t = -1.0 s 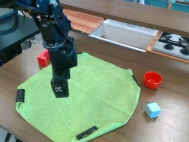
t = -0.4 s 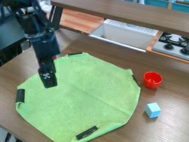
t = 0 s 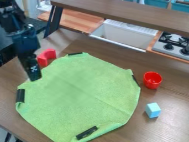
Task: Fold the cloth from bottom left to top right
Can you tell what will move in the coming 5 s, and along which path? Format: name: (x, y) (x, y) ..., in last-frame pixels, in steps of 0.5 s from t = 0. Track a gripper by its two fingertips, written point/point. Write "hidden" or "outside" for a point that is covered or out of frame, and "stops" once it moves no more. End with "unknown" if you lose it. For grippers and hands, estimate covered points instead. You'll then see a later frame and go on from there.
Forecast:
green cloth with black tape: (78, 97) (78, 97) (78, 97) (78, 97) (77, 97) (76, 97) (71, 98) (79, 98) (87, 97) (94, 95) (97, 92)
black robot gripper: (36, 80)/(33, 74) (22, 88)/(7, 84) (20, 92)/(7, 91) (22, 94)/(13, 97) (22, 96)/(17, 98) (20, 97)/(17, 99) (15, 100)/(13, 101) (38, 88)/(36, 89) (65, 80)/(62, 80) (96, 75)/(93, 75) (112, 73)/(110, 73)

